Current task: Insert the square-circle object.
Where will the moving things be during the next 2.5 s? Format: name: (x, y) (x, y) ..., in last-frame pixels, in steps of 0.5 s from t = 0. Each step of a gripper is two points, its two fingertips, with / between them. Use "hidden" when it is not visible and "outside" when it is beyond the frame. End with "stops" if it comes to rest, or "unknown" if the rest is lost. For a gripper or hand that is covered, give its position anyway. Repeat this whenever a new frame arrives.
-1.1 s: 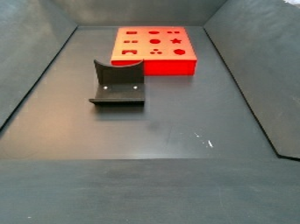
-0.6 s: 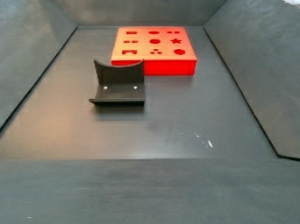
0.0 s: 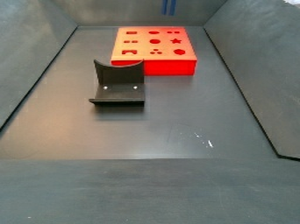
blue two-pronged square-circle peg: (169, 0) (172, 9) (174, 15) (176, 19) (176, 25) (177, 28)
robot gripper: outside (165, 7)/(181, 7) (167, 9)/(183, 9) (169, 15)/(184, 14) (169, 22)/(184, 21) (170, 25)/(185, 24)

